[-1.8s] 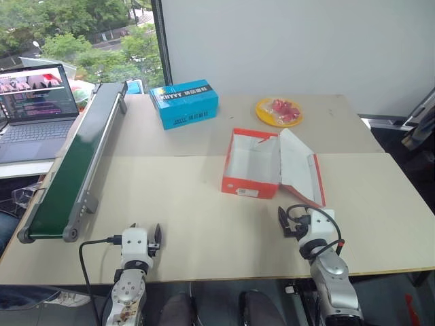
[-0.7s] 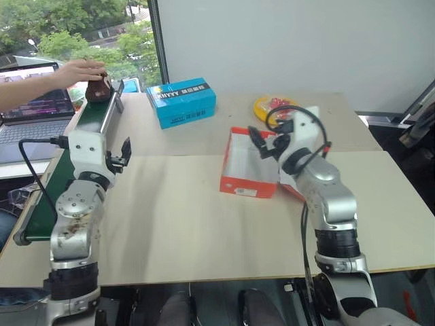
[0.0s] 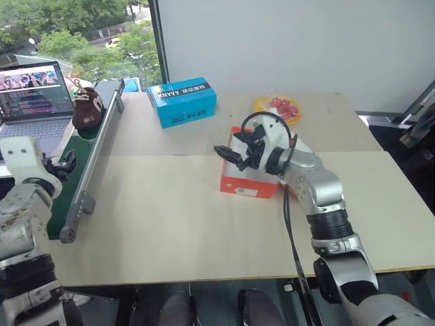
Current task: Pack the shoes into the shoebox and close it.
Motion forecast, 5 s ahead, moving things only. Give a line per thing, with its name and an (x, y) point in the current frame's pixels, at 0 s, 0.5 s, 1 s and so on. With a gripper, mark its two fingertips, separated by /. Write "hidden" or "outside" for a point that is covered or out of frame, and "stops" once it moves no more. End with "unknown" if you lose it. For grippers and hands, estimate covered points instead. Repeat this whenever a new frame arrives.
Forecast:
brown shoe with white laces: (88, 109) (80, 128) (65, 155) (84, 149) (131, 134) (198, 113) (240, 101) (251, 101) (263, 121) (271, 155) (272, 157)
red shoebox with hinged lid: (266, 165) (266, 165) (266, 165) (266, 165) (266, 165) (266, 165) (266, 165) (266, 165) (267, 164) (272, 163) (277, 164)
left gripper: (35, 149)/(73, 149) (20, 152)/(56, 156) (37, 147)/(67, 153) (63, 140)/(88, 148) (115, 126)/(135, 135) (183, 107)/(199, 116) (227, 96)/(240, 105) (203, 91)/(219, 98) (158, 94)/(178, 97) (155, 110)/(175, 114) (145, 114)/(165, 117)
right gripper: (214, 147)/(234, 134) (214, 153)/(233, 139) (220, 153)/(239, 139) (221, 152)/(241, 139) (228, 133)/(244, 123) (237, 101)/(247, 95) (246, 86)/(252, 81) (257, 90)/(263, 84) (265, 108)/(272, 103) (266, 141)/(275, 138) (256, 118)/(273, 114)

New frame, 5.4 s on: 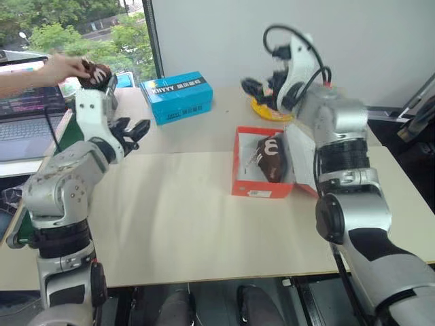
brown shoe with white laces: (95, 75) (92, 92) (86, 108) (77, 129) (65, 152) (89, 135) (165, 95) (229, 94) (233, 96) (236, 97) (259, 98)
left gripper: (129, 118)/(150, 121) (62, 154)/(95, 155) (45, 167)/(81, 167) (47, 168)/(80, 169) (49, 165)/(77, 170) (75, 144)/(97, 148) (149, 109)/(171, 111) (208, 106)/(231, 109) (211, 108)/(234, 112) (214, 110)/(238, 116) (171, 103)/(199, 111)
right gripper: (241, 83)/(268, 78) (212, 136)/(232, 127) (200, 164)/(218, 150) (201, 168)/(218, 153) (205, 168)/(221, 153) (209, 140)/(223, 129) (227, 86)/(236, 86) (249, 71)/(255, 74) (251, 77)/(258, 77) (253, 84)/(260, 80) (271, 82)/(278, 77)

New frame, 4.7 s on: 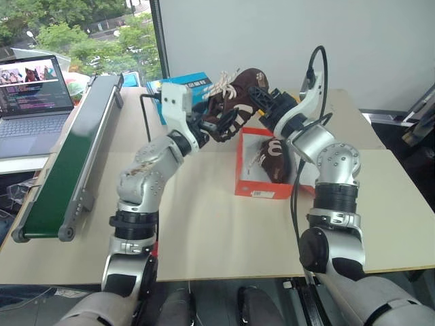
brown shoe with white laces: (237, 104) (273, 94) (276, 149) (266, 165) (261, 166) (260, 167) (262, 167) (260, 166) (258, 168) (262, 168) (257, 168)
left gripper: (209, 102)/(238, 110) (145, 104)/(173, 112) (159, 122)/(187, 131) (159, 129)/(187, 137) (160, 131)/(188, 140) (169, 132)/(196, 142) (181, 132)/(205, 148) (188, 132)/(211, 150) (187, 134)/(210, 153) (200, 136)/(221, 157) (209, 135)/(227, 159)
right gripper: (249, 89)/(257, 85) (285, 77)/(292, 71) (281, 130)/(286, 125) (266, 149)/(272, 144) (251, 149)/(266, 143) (251, 140)/(272, 132) (265, 149)/(273, 144) (264, 162)/(267, 157) (252, 170)/(256, 166) (294, 156)/(299, 153) (304, 200)/(309, 200)

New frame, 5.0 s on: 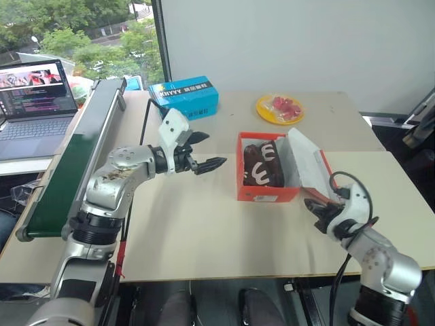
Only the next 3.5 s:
red shoebox with hinged lid: (281, 167) (284, 164) (268, 158) (266, 164) (264, 164) (269, 164) stops
left gripper: (209, 135)/(227, 159) (204, 131)/(222, 155) (203, 130)/(221, 154) (203, 130)/(222, 154) (196, 133)/(216, 157) (191, 144)/(212, 166) (178, 166)/(200, 182) (167, 185)/(191, 197)
right gripper: (304, 200)/(309, 200) (314, 196)/(320, 190) (289, 162)/(294, 162) (264, 146)/(270, 144) (252, 161)/(255, 156) (274, 147)/(282, 141) (300, 187)/(320, 181) (307, 212)/(334, 206)

